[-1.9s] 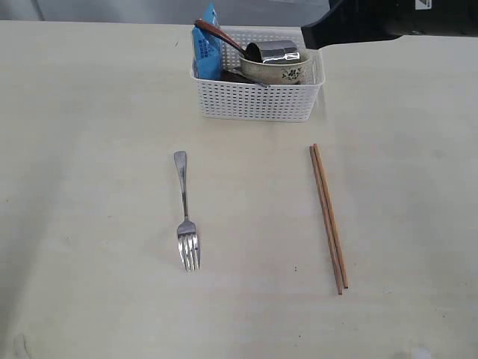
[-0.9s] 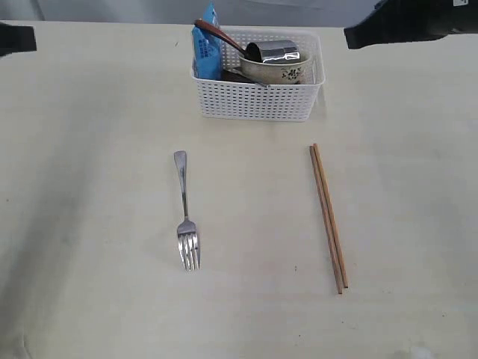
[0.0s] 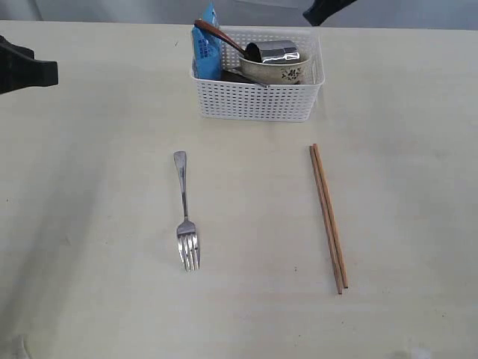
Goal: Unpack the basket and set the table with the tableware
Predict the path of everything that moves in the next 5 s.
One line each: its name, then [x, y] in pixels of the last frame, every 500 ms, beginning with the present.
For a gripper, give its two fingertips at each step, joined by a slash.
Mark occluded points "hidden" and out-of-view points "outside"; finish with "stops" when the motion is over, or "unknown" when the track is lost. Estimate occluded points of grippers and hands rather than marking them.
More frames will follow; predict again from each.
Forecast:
brown wooden spoon: [226, 40] [226, 40] [226, 40] [226, 41] [225, 37] [220, 24] [243, 22] [294, 31] [367, 51] [375, 172] [347, 212]
robot's right gripper: outside [270, 4]/[271, 2] [235, 43]/[243, 18] [222, 49]/[229, 24] [227, 48]/[229, 42] [220, 32]/[222, 26] outside outside outside [361, 119]/[370, 120] [340, 167]/[349, 167]

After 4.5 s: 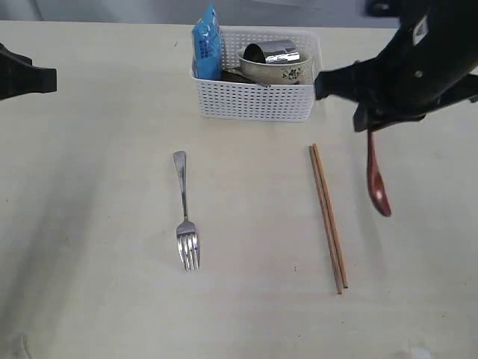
brown wooden spoon: [375, 172] [347, 212] [333, 218] [354, 228] [356, 228] [354, 231] [357, 235] [360, 238] stops
robot's right gripper: [361, 119]/[370, 120] [340, 167]/[349, 167] [319, 175]/[327, 175] [344, 192]/[352, 191] [349, 190]/[356, 190] [345, 197]/[353, 196] [353, 205]/[361, 204] [347, 210]/[362, 208] [340, 206]/[365, 202] [303, 100]/[327, 90] [269, 32]/[302, 24]

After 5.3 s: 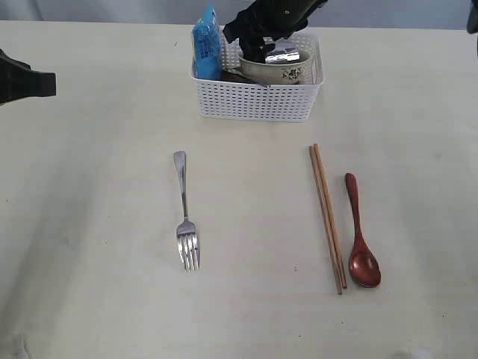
steel cup: [273, 55] [279, 57] [291, 58] [295, 60] [297, 61] [299, 62] [300, 55] [300, 33] [255, 34] [160, 86] [173, 107]
patterned ceramic bowl: [276, 67] [280, 68] [289, 70] [293, 71] [294, 72] stops
white plastic basket: [257, 76] [257, 76] [265, 77] [269, 78] [271, 78] stops
blue snack packet: [208, 48] [210, 46] [222, 43] [228, 42] [231, 41] [232, 41] stops
brown wooden plate: [258, 85] [258, 84] [264, 83] [269, 83] [270, 83] stops
steel table knife: [248, 77] [251, 76] [255, 74] [259, 74] [260, 73] stops
robot's right gripper: [245, 47]/[274, 36] [260, 50]/[284, 38] [269, 42]/[269, 42] [276, 44]/[287, 39] [273, 52]/[299, 42] [276, 55]/[302, 47] [310, 52]/[317, 49] [317, 32]/[320, 31] [280, 13]/[282, 12] [181, 63]/[183, 61] [188, 91]/[190, 89]

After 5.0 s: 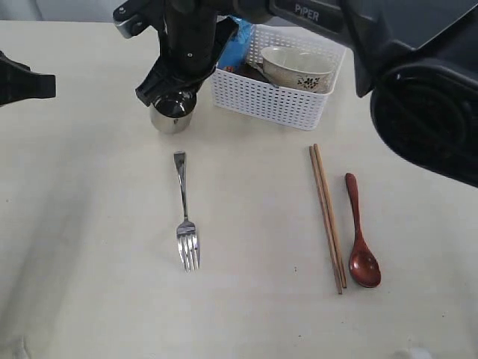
patterned ceramic bowl: [297, 70] [297, 70] [297, 70] [297, 70] [297, 70] [297, 70] [297, 70] [299, 71] [306, 69] [312, 67] [314, 65]
white plastic basket: [274, 77] [274, 77] [274, 77] [274, 77] [274, 77] [274, 77] [274, 77] [276, 76] [282, 73] [288, 71] [290, 71]
blue snack packet: [235, 40] [235, 40] [235, 40] [235, 40] [235, 40] [235, 40] [235, 40] [237, 38] [242, 36] [248, 33] [251, 33]
brown wooden plate: [273, 83] [273, 83] [273, 83] [273, 83] [273, 83] [273, 83] [273, 83] [275, 82] [281, 80] [288, 78] [290, 77]
steel table knife: [263, 73] [263, 73] [263, 73] [263, 73] [263, 73] [263, 73] [263, 73] [265, 73] [269, 69] [273, 67] [275, 66]
robot's right gripper: [188, 91]/[190, 89] [188, 97]/[191, 95] [170, 77]/[188, 63] [214, 9]/outside [279, 37]/[294, 29] [252, 65]/[267, 52] [242, 76]/[253, 70] [253, 75]/[271, 66] [248, 75]/[270, 69] [257, 67]/[282, 66] [274, 48]/[298, 40]

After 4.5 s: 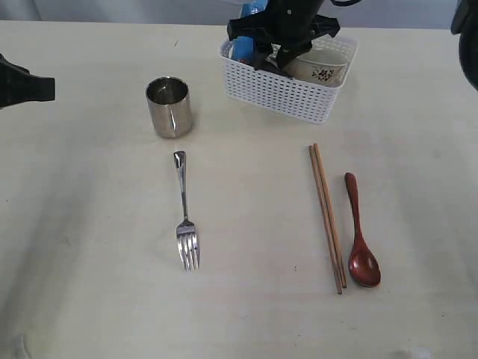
patterned ceramic bowl: [312, 67] [314, 65] [318, 63] [319, 62] [307, 73] [301, 60] [329, 2] [287, 105] [265, 158] [260, 179] [259, 189]
white plastic basket: [288, 71] [290, 71] [292, 71] [291, 72] [284, 78] stops
blue snack packet: [248, 33] [251, 33] [250, 34] [248, 36] [243, 40] [246, 45] stops
steel table knife: [273, 67] [275, 66] [278, 66] [278, 67] [268, 73] [265, 75] [290, 74] hidden [290, 74] stops
robot's right gripper: [257, 67]/[282, 66] [274, 48]/[298, 40] [278, 69]/[292, 63] [281, 68]/[286, 67] [271, 70]/[275, 69] [267, 50]/[270, 49] outside [241, 105]/[245, 101] [243, 181]/[246, 177] [242, 202]/[243, 198] [233, 217]/[234, 213]

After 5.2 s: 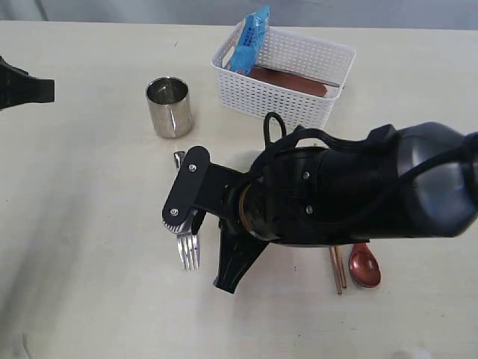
white plastic basket: [282, 79] [282, 79] [283, 79] [284, 79] [285, 79] [285, 79] [285, 79] [286, 84] [283, 90] [266, 86] [264, 85]
blue snack packet: [249, 43] [249, 43] [249, 43] [250, 43] [250, 43] [250, 43] [250, 43] [245, 51] [228, 65] [210, 62] [208, 64]
brown wooden plate: [286, 85] [286, 85] [287, 85] [288, 85] [288, 85] [288, 85] [288, 85] [289, 89] [285, 94] [270, 89] [269, 88]
steel table knife: [290, 74] [290, 74] [291, 74] [291, 74] [291, 74] [291, 74] [291, 74] [292, 78] [288, 84] [273, 79] [272, 78]
robot's left gripper: [16, 81]/[17, 81] [17, 81]/[17, 81] outside outside outside/[204, 1] outside/[218, 15] outside/[219, 12] outside/[219, 12] outside/[219, 13] outside/[244, 5] [232, 6]/[237, 25]
robot's right gripper: [235, 217]/[236, 212] [229, 231]/[241, 201] outside [367, 28]/[395, 18] [335, 49]/[361, 48] [336, 59]/[361, 61] [342, 60]/[367, 64] [348, 66]/[350, 67] [342, 63]/[344, 63] [325, 57]/[327, 58] [325, 56]/[327, 57]

